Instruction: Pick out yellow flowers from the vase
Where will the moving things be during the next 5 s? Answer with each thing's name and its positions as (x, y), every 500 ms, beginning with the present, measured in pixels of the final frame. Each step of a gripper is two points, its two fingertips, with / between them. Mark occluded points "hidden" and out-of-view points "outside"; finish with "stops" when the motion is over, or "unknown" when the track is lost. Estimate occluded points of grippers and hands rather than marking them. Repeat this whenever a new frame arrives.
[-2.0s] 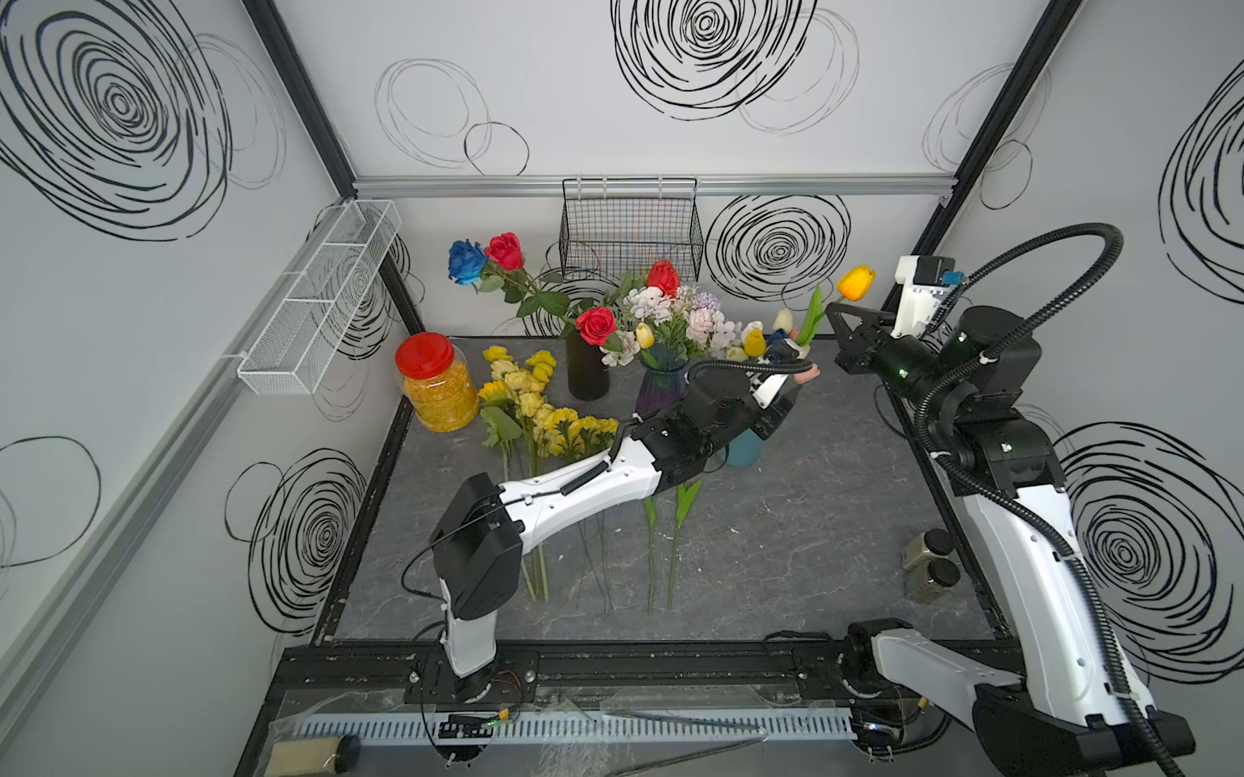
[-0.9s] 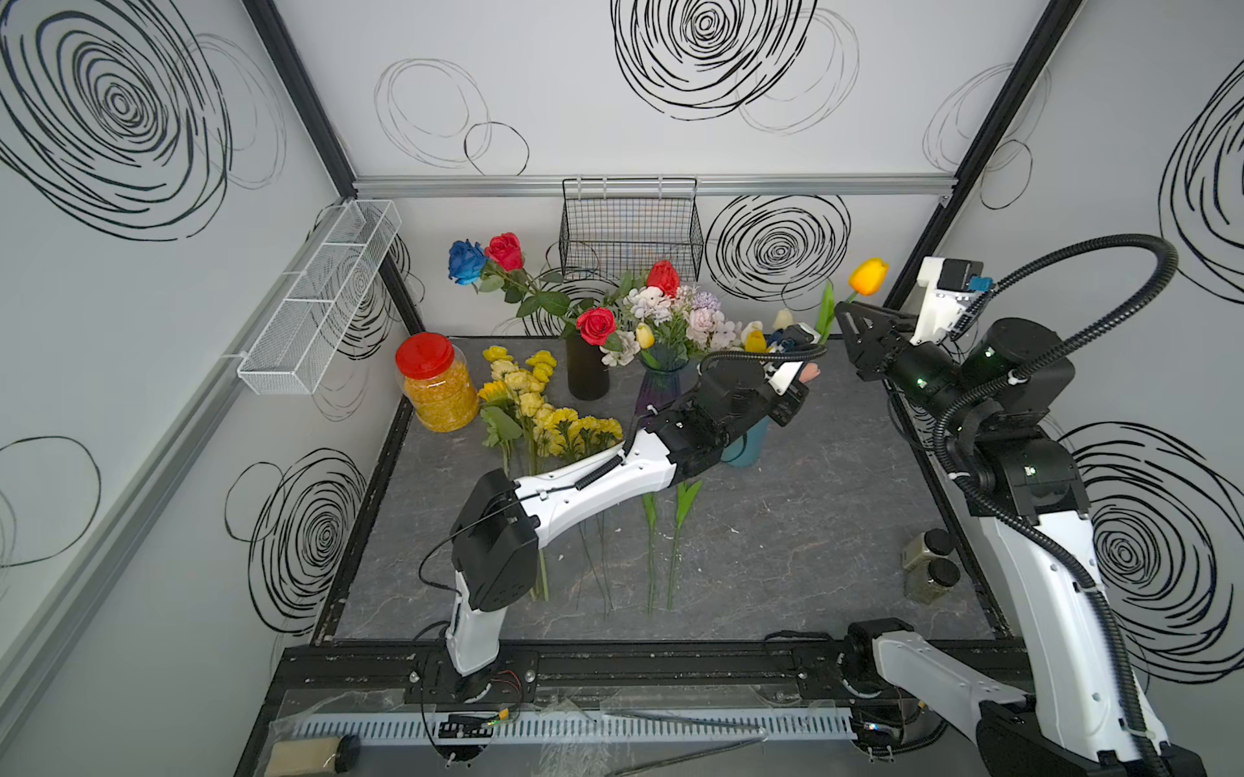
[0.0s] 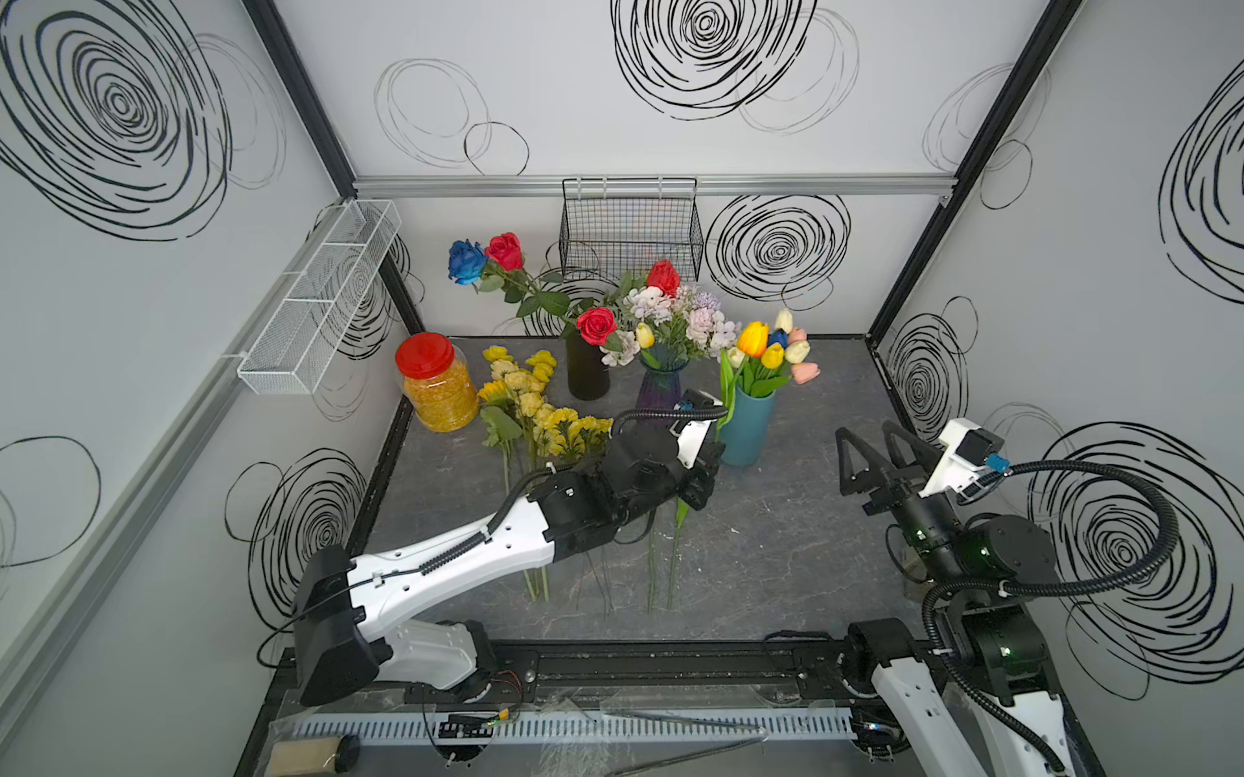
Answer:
orange-yellow tulip: (729, 394) (657, 474) (654, 505) (663, 515) (675, 517) stops
left gripper: (715, 439)/(721, 443) (645, 515)/(651, 517) (647, 518)/(653, 520) (657, 523)/(664, 525) (667, 527)/(677, 529) (656, 521)/(682, 523) (595, 493)/(626, 492) (553, 499)/(589, 499) (548, 505)/(585, 508) stops
right gripper: (840, 429)/(888, 423) (814, 423)/(861, 427) (817, 433)/(864, 438) (816, 435)/(863, 442) (813, 435)/(858, 442) (803, 433)/(843, 439) (779, 404)/(811, 406) (748, 384)/(772, 379) (759, 372)/(782, 368) stops

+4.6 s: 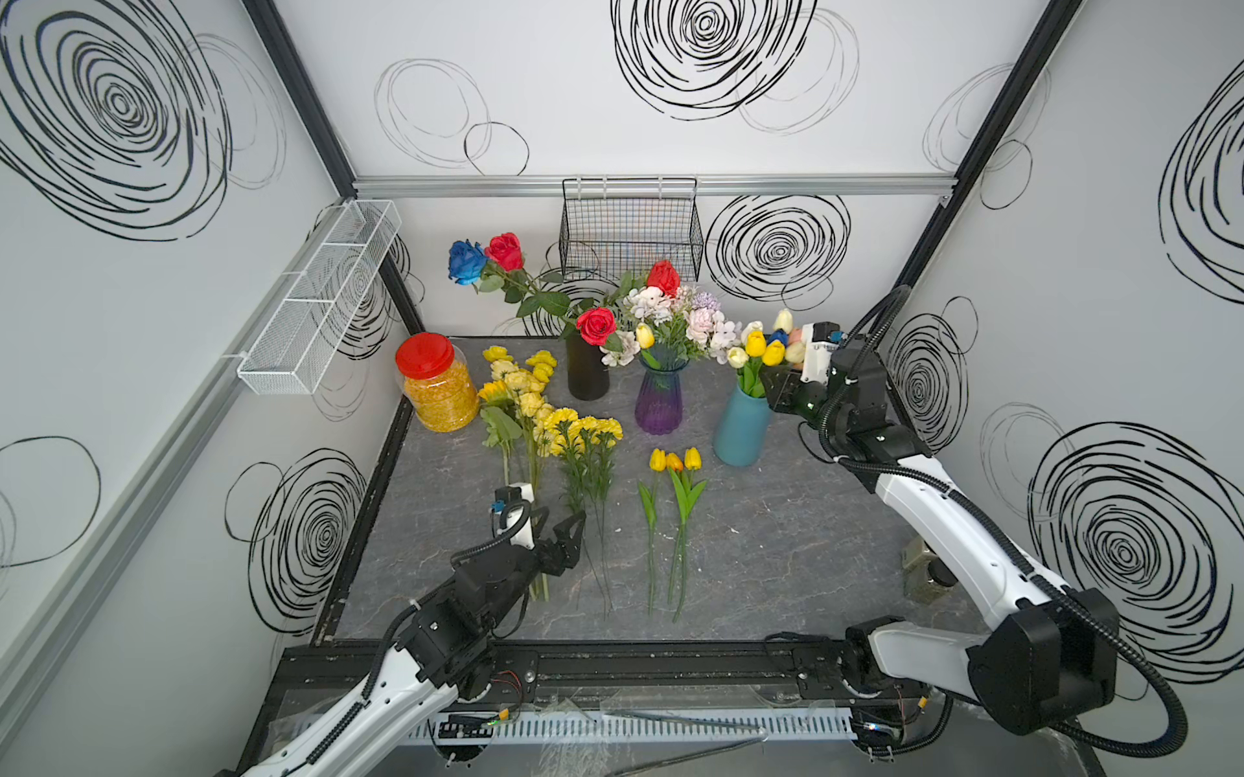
yellow tulip: (756, 388) (756, 385) (756, 381) (756, 382) (758, 386) (763, 382) (769, 376) (786, 361) (819, 356) (790, 396) (776, 418)
left gripper: (548, 507)/(585, 511) (548, 508)/(585, 512) (548, 508)/(585, 512) (548, 509)/(585, 513) (548, 509)/(585, 513) (548, 509)/(585, 513) (548, 510)/(585, 514) (552, 507)/(589, 510) (601, 493)/(633, 497) (670, 480)/(696, 489) (710, 482)/(729, 493)
right gripper: (760, 369)/(783, 365) (763, 365)/(783, 362) (766, 362)/(782, 359) (766, 363)/(781, 361) (764, 368)/(778, 364) (767, 364)/(777, 360) (776, 355)/(784, 351) (800, 336)/(808, 332) (838, 330)/(845, 325) (808, 368)/(816, 362) (791, 395)/(799, 389)

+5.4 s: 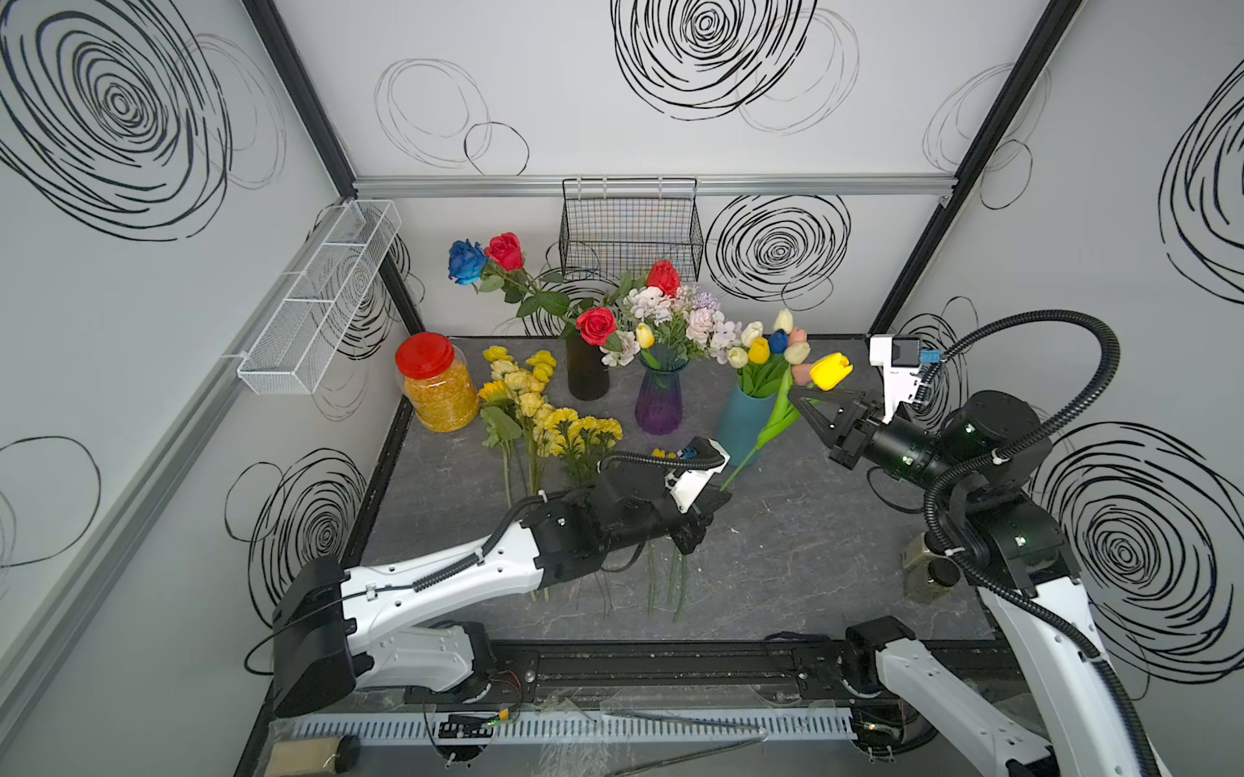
yellow tulip: (777, 418) (766, 408) (702, 441) (640, 483) (645, 494) (644, 502) stops
left gripper: (721, 484)/(731, 493) (719, 490)/(727, 495) (673, 517)/(680, 520) (629, 550)/(635, 552) (638, 552)/(644, 554) (636, 549)/(646, 551) (627, 531)/(648, 533) (599, 512)/(632, 514) (561, 511)/(596, 511) stops
right gripper: (793, 398)/(801, 392) (793, 400)/(814, 388) (822, 424)/(851, 415) (824, 437)/(855, 435) (822, 437)/(851, 435) (818, 434)/(845, 432) (800, 425)/(826, 424) (781, 405)/(806, 405) (764, 383)/(788, 382) (757, 369)/(780, 367) (752, 359)/(776, 357)

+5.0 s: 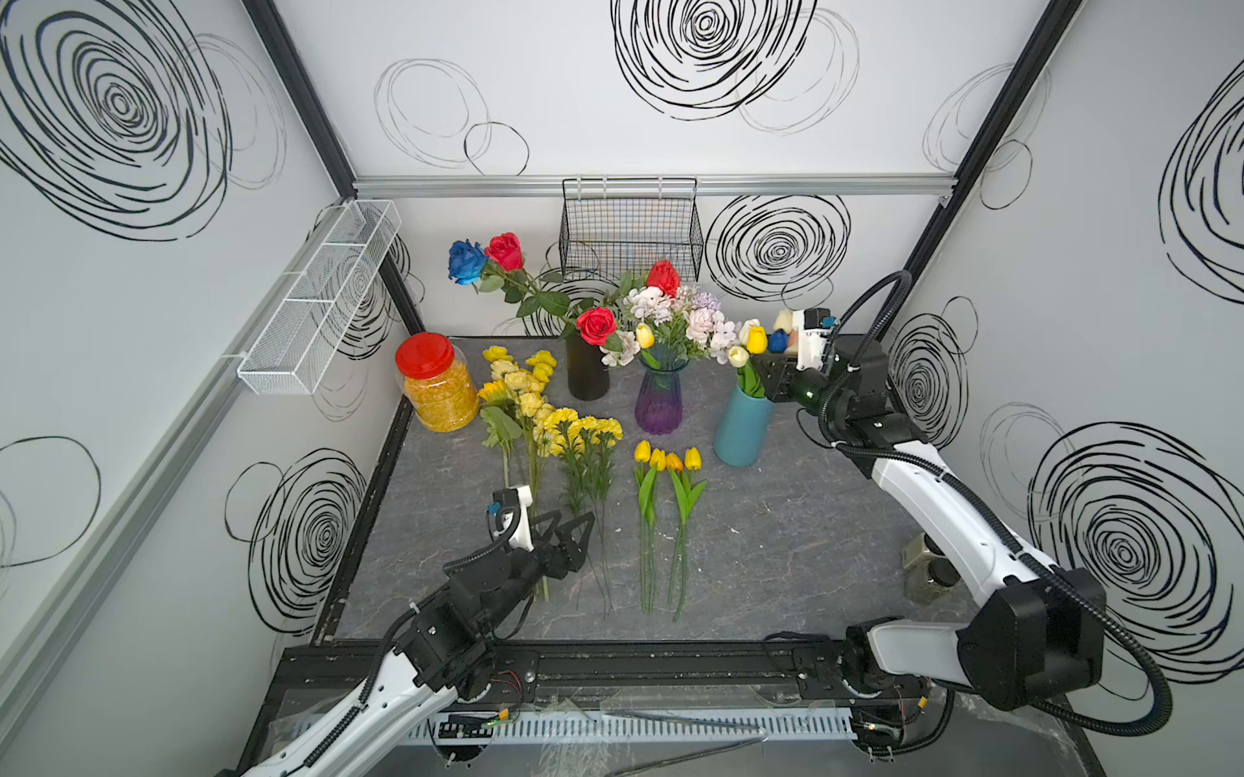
yellow tulip: (748, 383) (750, 388) (754, 387) (767, 377) (791, 361) (814, 367) (801, 403) (792, 417) (786, 423) (760, 408) (702, 453)
left gripper: (558, 511)/(593, 513) (558, 511)/(593, 513) (558, 513)/(593, 515) (561, 511)/(598, 512) (596, 500)/(630, 502) (651, 497)/(681, 502) (694, 491)/(720, 502) (711, 491)/(731, 500) (722, 493)/(735, 500) (717, 491)/(725, 497) (676, 528)/(684, 532)
right gripper: (752, 359)/(776, 357) (754, 371)/(776, 367) (758, 367)/(768, 363) (776, 356)/(784, 352) (807, 338)/(815, 334) (836, 343)/(844, 338) (825, 377)/(832, 371) (816, 400)/(828, 392) (811, 420)/(828, 409) (836, 435)/(861, 418) (846, 453)/(881, 449)

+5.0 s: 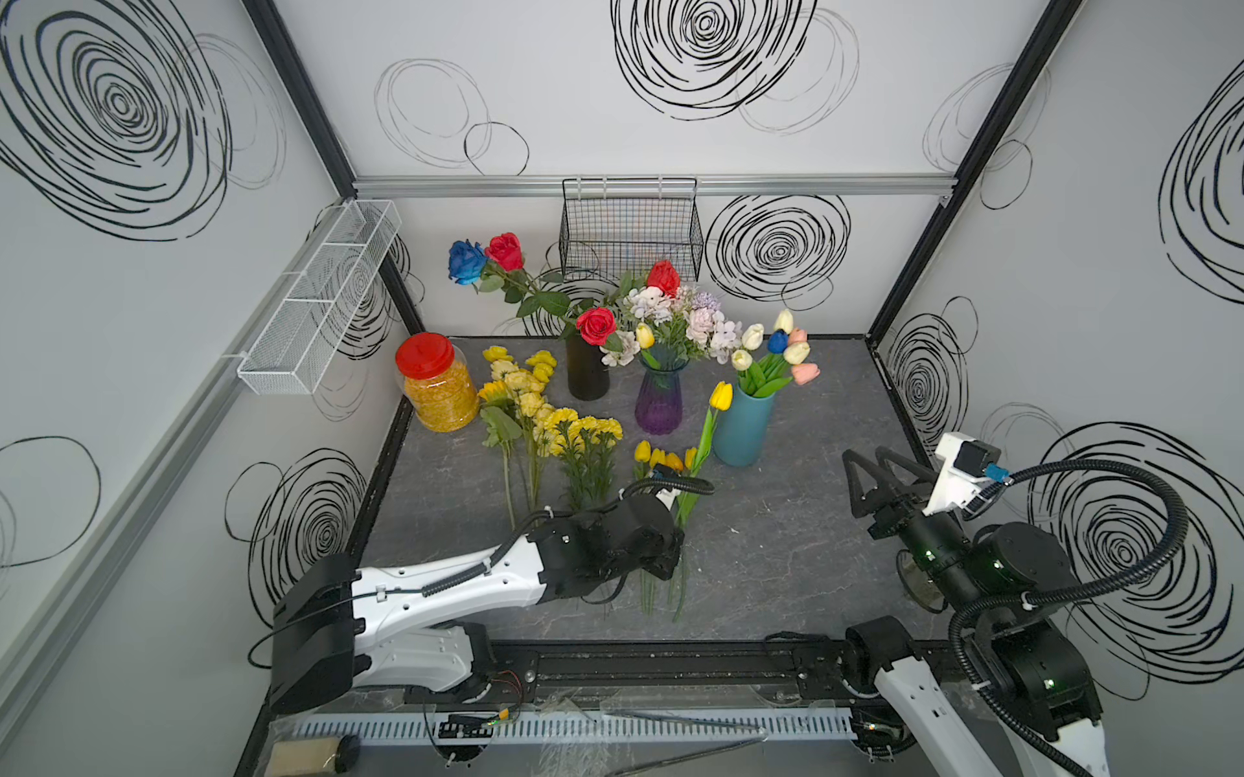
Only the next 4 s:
yellow tulip: (702, 453) (682, 491) (671, 501) stops
left gripper: (676, 528)/(684, 532) (669, 538)/(676, 540) (665, 538)/(673, 540) (639, 525)/(666, 526) (560, 490)/(592, 489) (432, 497)/(467, 491) (442, 488)/(486, 481) (453, 478)/(505, 471) (459, 472)/(517, 464)
right gripper: (846, 453)/(881, 449) (844, 456)/(879, 455) (842, 458)/(879, 456) (843, 457)/(882, 458) (836, 462)/(881, 469) (819, 464)/(860, 476) (813, 454)/(852, 465) (807, 443)/(844, 455) (803, 437)/(840, 449)

